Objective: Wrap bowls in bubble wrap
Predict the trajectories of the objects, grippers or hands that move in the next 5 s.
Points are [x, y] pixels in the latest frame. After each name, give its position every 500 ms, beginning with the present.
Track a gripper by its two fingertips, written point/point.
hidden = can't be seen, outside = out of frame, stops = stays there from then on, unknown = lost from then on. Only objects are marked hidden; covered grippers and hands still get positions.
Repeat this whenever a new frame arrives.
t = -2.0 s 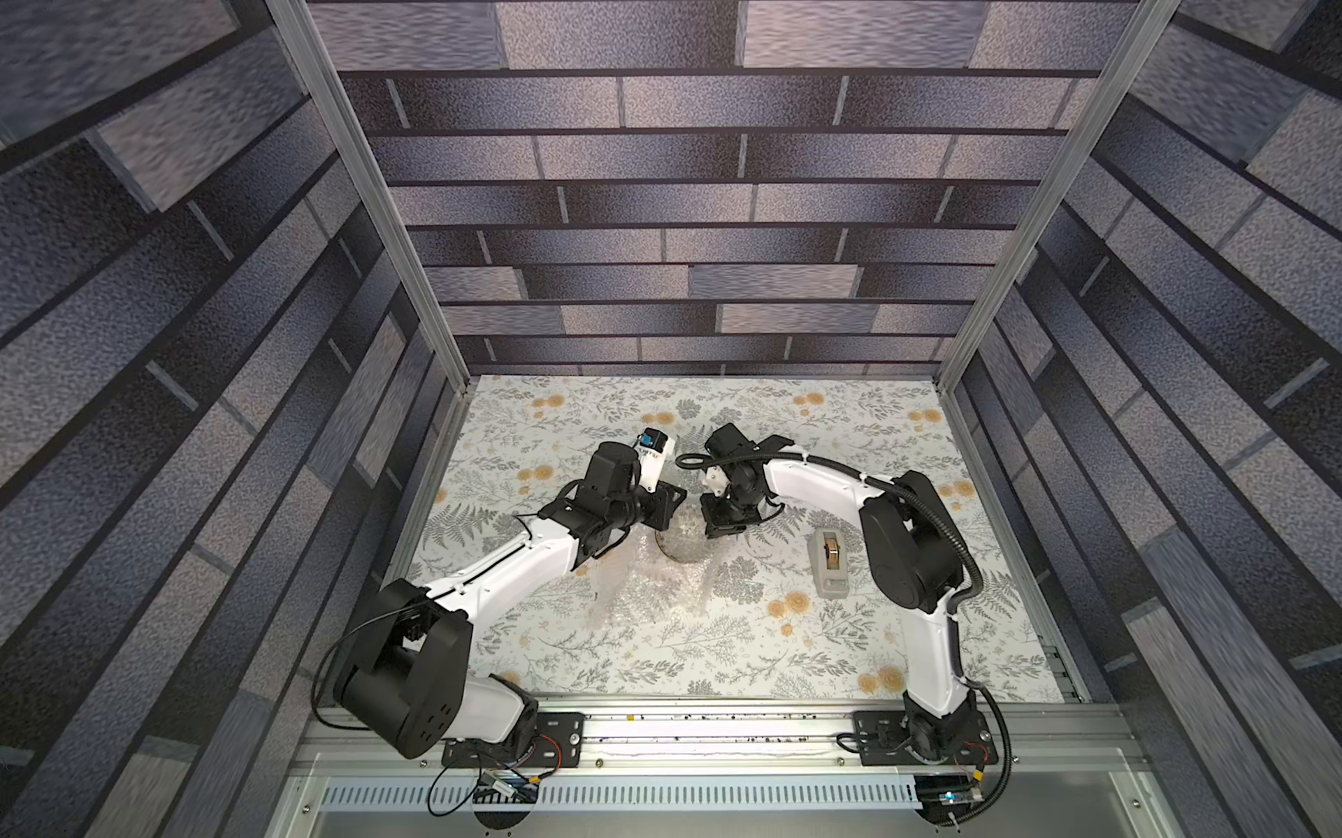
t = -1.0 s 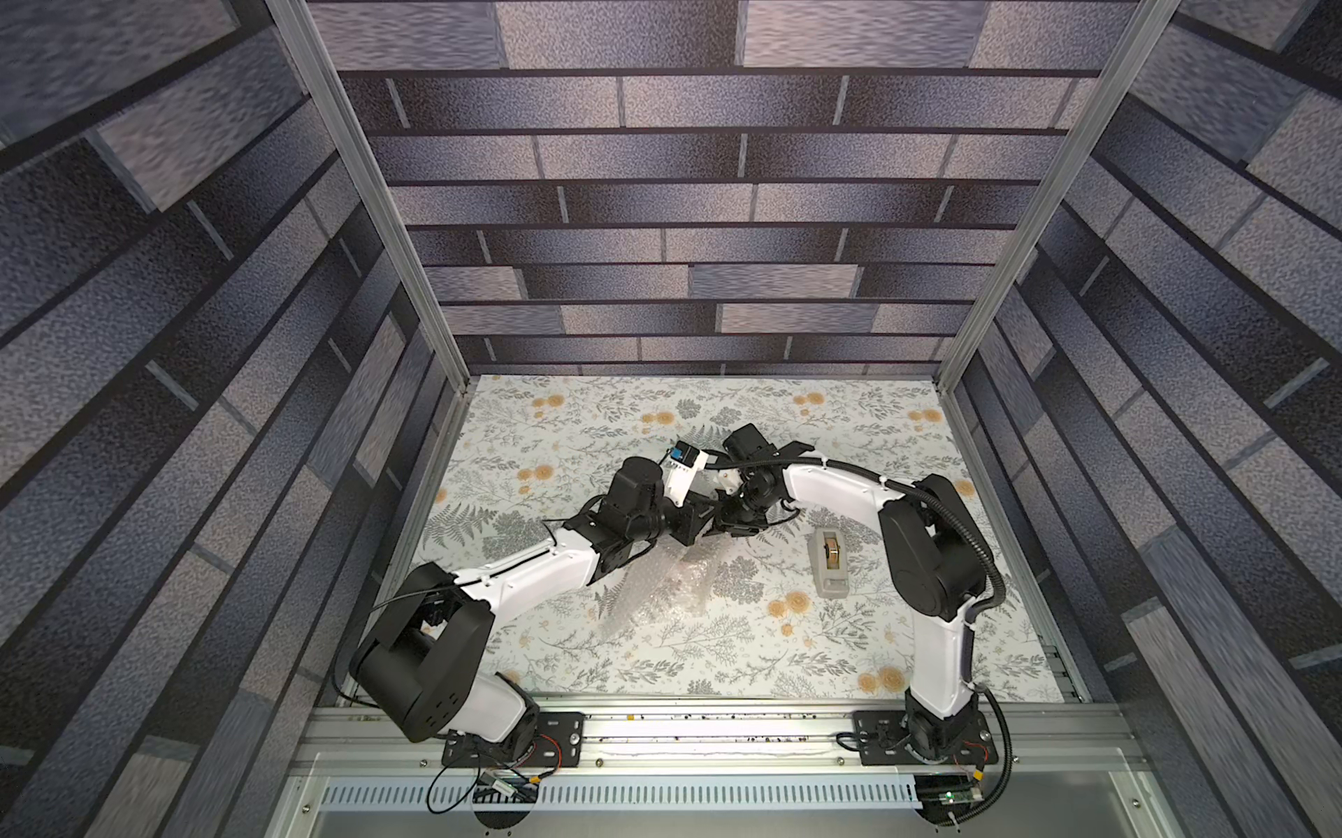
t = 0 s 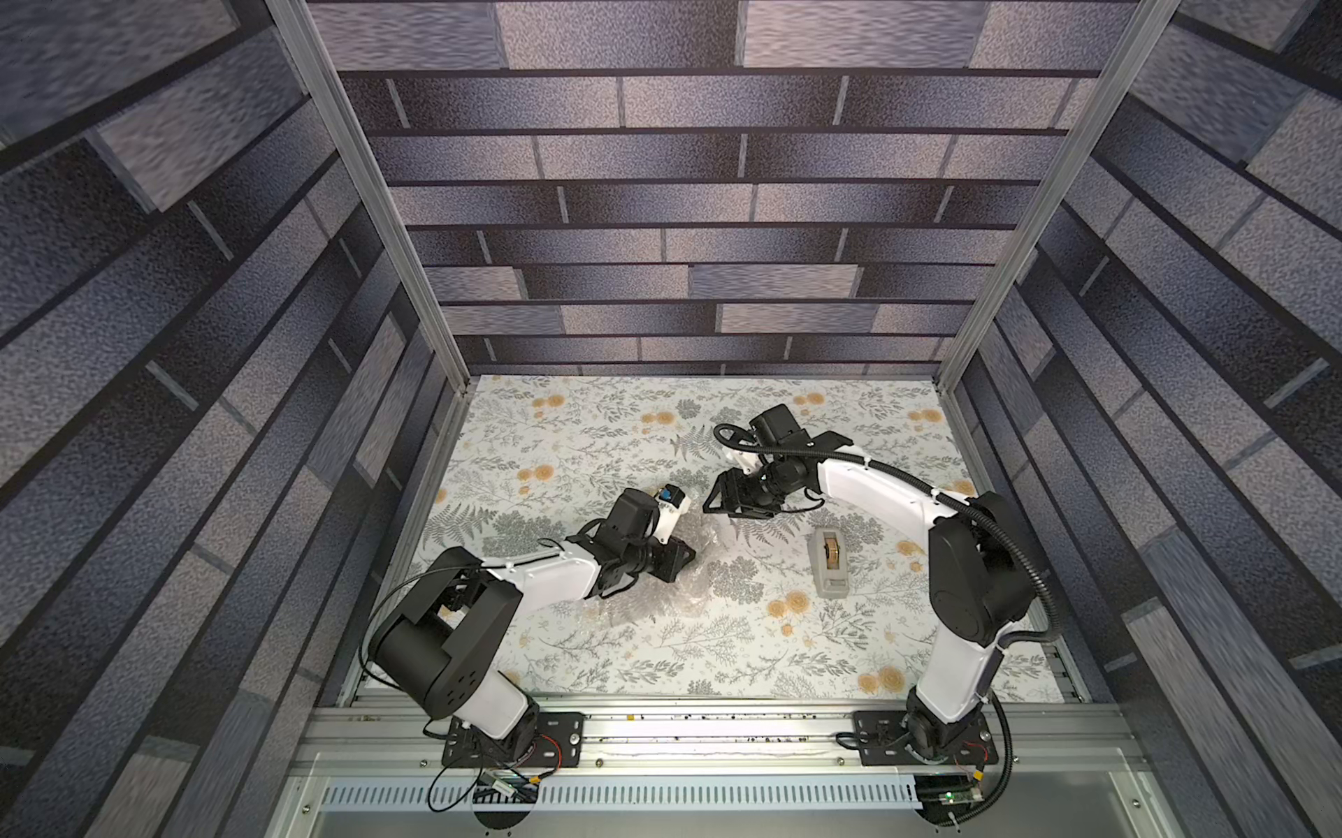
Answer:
robot's left gripper: [688, 553]/[694, 556] [697, 541]/[703, 544] [700, 545]/[706, 548] [700, 544]/[706, 548] [633, 518]/[662, 522] [582, 599]/[619, 586] [590, 640]/[619, 618] [606, 632]/[622, 619] [621, 609]/[622, 608] [645, 569]/[646, 569] [673, 530]/[673, 530]
robot's right gripper: [706, 508]/[729, 513] [695, 519]/[722, 524] [689, 531]/[712, 535] [700, 534]/[709, 535] stops

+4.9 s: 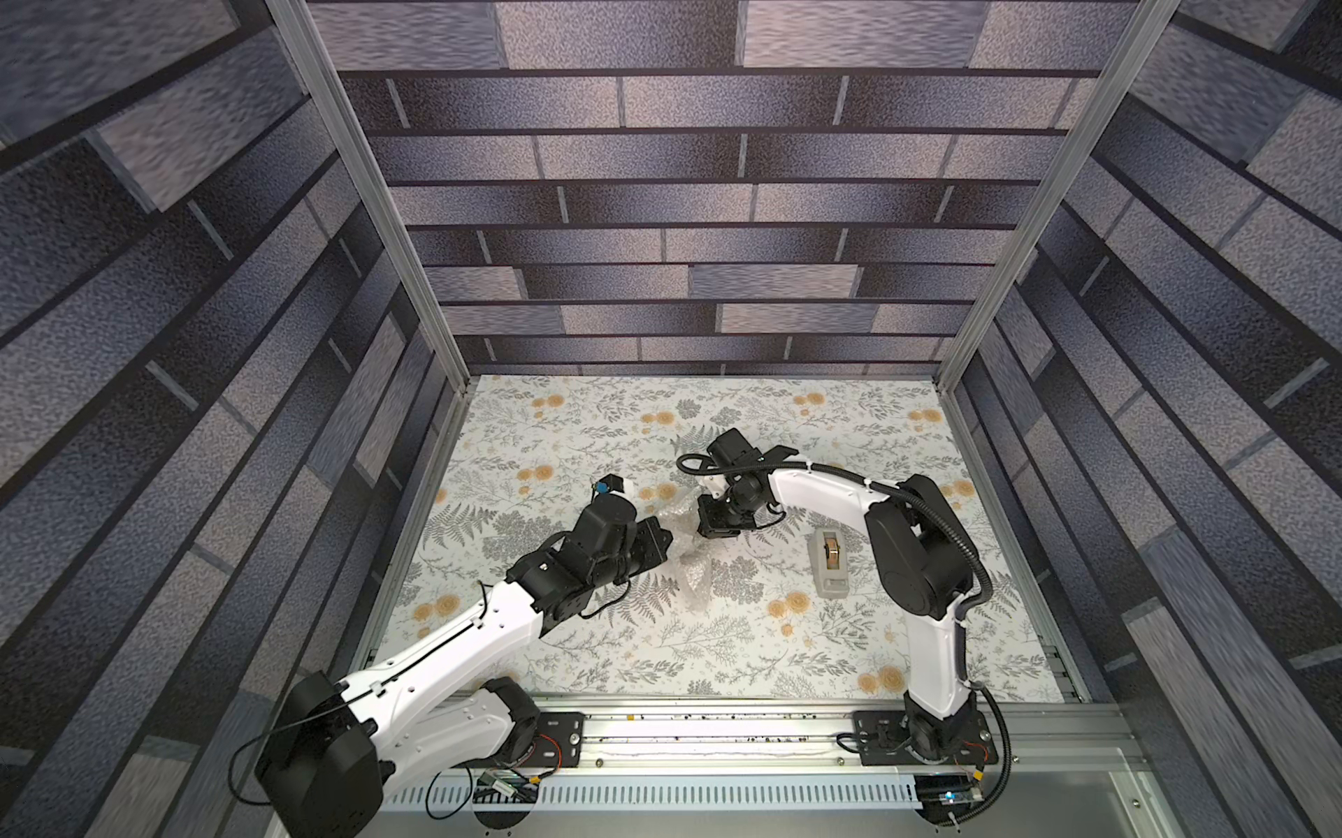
robot's left gripper: [669, 536]/[670, 536] [679, 516]/[680, 516] [689, 519]/[689, 518] [690, 509]/[691, 509] [686, 504]/[689, 503] [683, 503]/[695, 499] [677, 503]/[700, 495] [685, 501]/[709, 492] [688, 491]/[712, 481] [677, 488]/[703, 477] [634, 521]/[665, 506]
robot's right gripper: [699, 537]/[702, 537] [698, 538]/[702, 538] [699, 538]/[702, 538] [694, 536]/[715, 534] [693, 530]/[724, 529] [687, 526]/[720, 529] [690, 523]/[723, 528] [688, 519]/[717, 525] stops

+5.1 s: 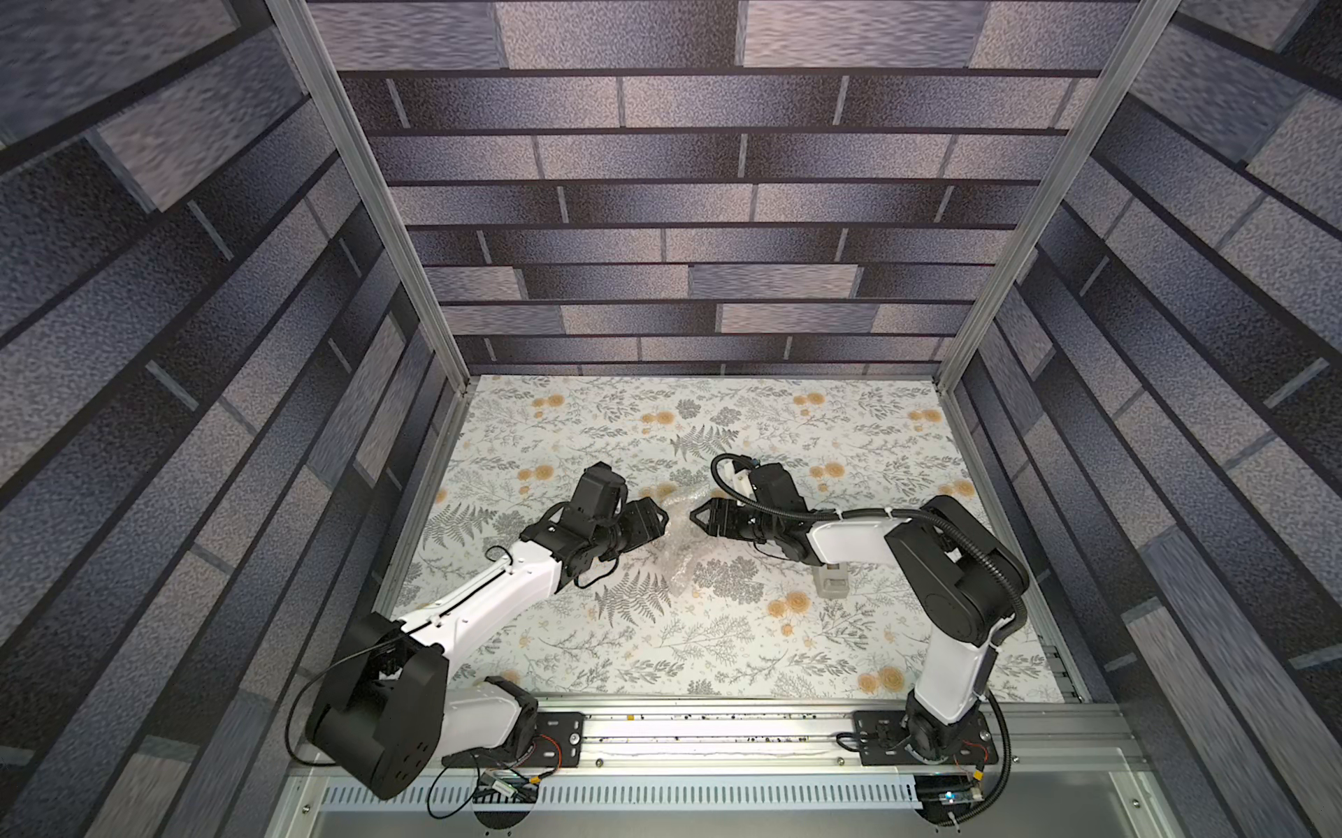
robot's right gripper: [693, 514]/[716, 519] [695, 512]/[718, 516] [716, 484]/[746, 484] [839, 513]/[859, 519] [833, 573]/[847, 577] [831, 570]/[842, 573] [829, 571]/[837, 574] [832, 572]/[838, 574] [833, 574]/[836, 575] [834, 574]/[835, 574] [835, 557]/[835, 557]

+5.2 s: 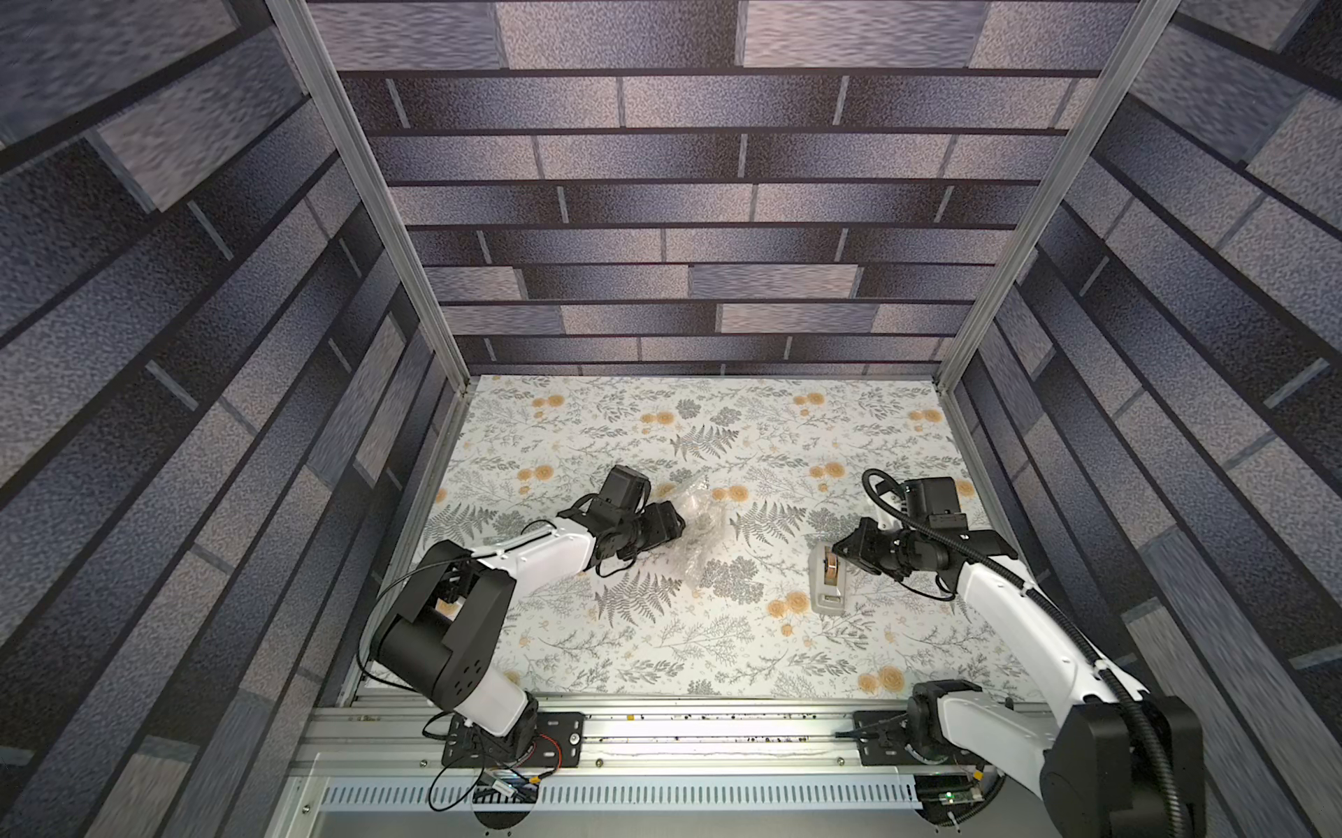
robot's right gripper: [835, 548]/[835, 548] [835, 527]/[835, 527] [838, 585]/[838, 585] [838, 616]/[838, 616] [839, 637]/[839, 637] [835, 632]/[836, 632] [835, 632]/[835, 632] [819, 566]/[820, 566] [782, 569]/[782, 569] [751, 544]/[751, 544] [740, 537]/[740, 537]

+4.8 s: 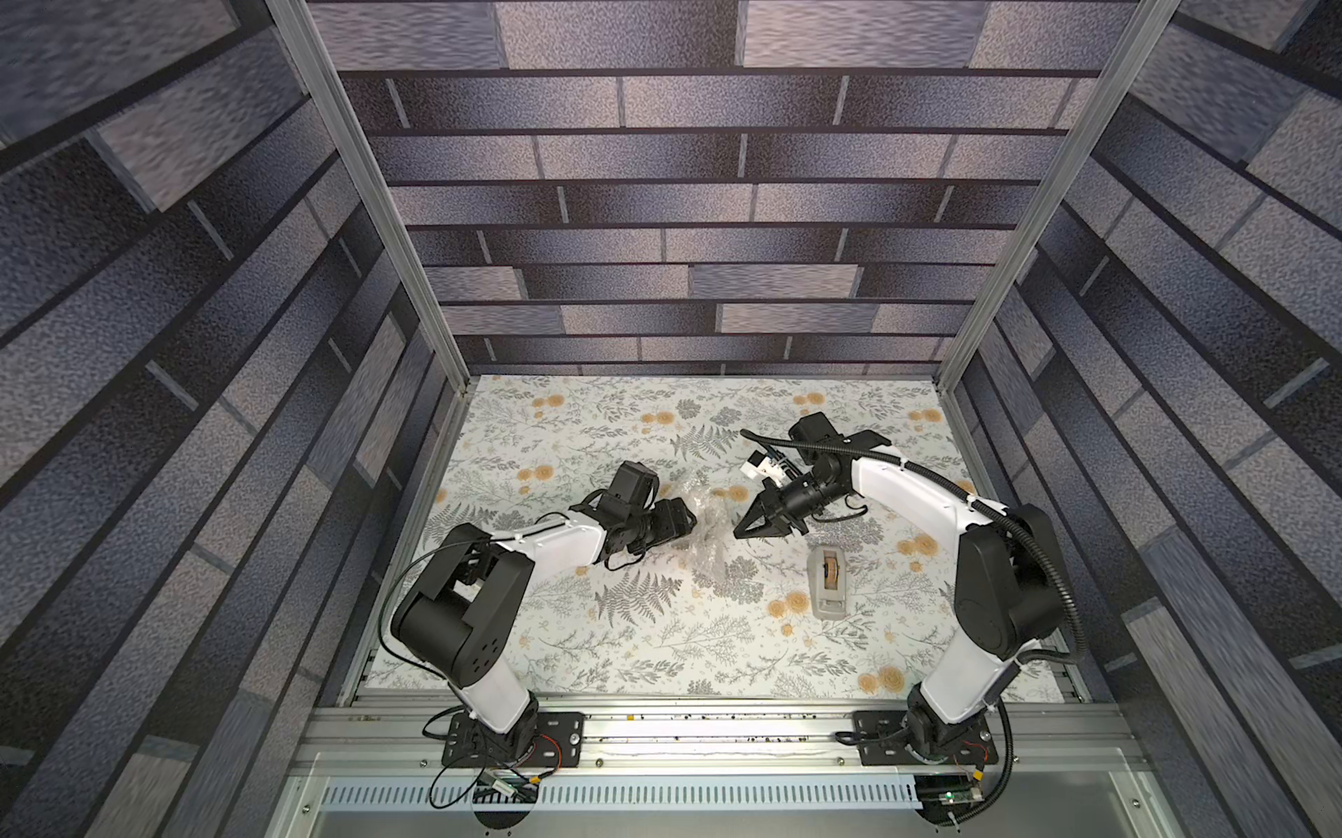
robot's right gripper: [737, 535]/[737, 535] [745, 540]/[745, 540] [742, 528]/[742, 528] [739, 520]/[739, 520] [733, 522]/[733, 522] [717, 519]/[717, 519] [705, 521]/[706, 521] [693, 522]/[697, 524] [675, 512]/[711, 524] [675, 507]/[712, 518] [680, 491]/[716, 503]

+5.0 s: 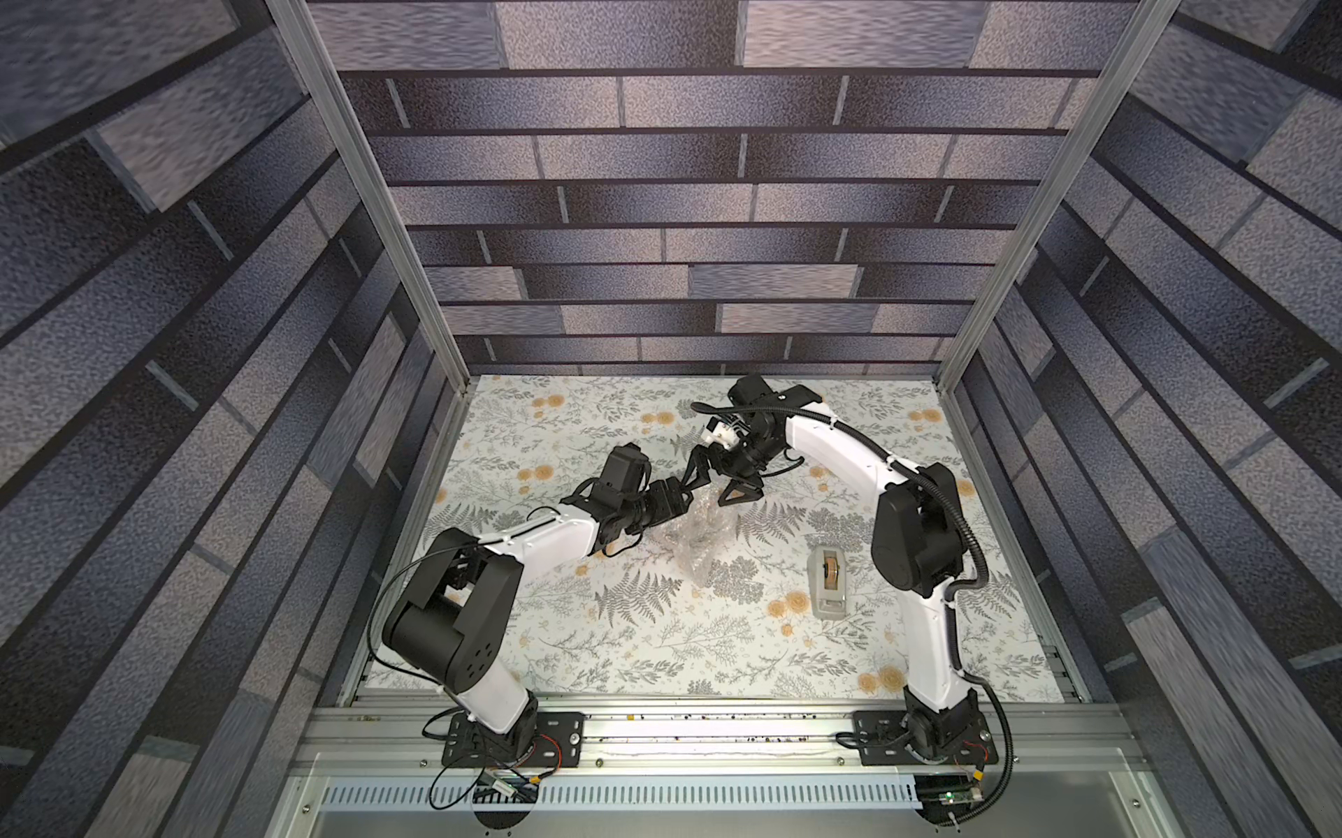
robot's left gripper: [661, 512]/[693, 498] [664, 501]/[696, 487] [667, 524]/[700, 511] [670, 526]/[704, 513] [672, 527]/[706, 515] [666, 528]/[701, 515] [658, 520]/[691, 506] [658, 517]/[692, 503] [656, 519]/[690, 505] [550, 489]/[597, 468] [484, 523]/[536, 504]
robot's right gripper: [680, 491]/[716, 503] [683, 480]/[718, 500] [689, 429]/[713, 452] [726, 483]/[727, 484] [710, 499]/[710, 499] [708, 523]/[708, 523] [716, 540]/[716, 540] [715, 533]/[715, 533] [710, 493]/[710, 493] [804, 443]/[848, 442] [869, 512]/[914, 517]

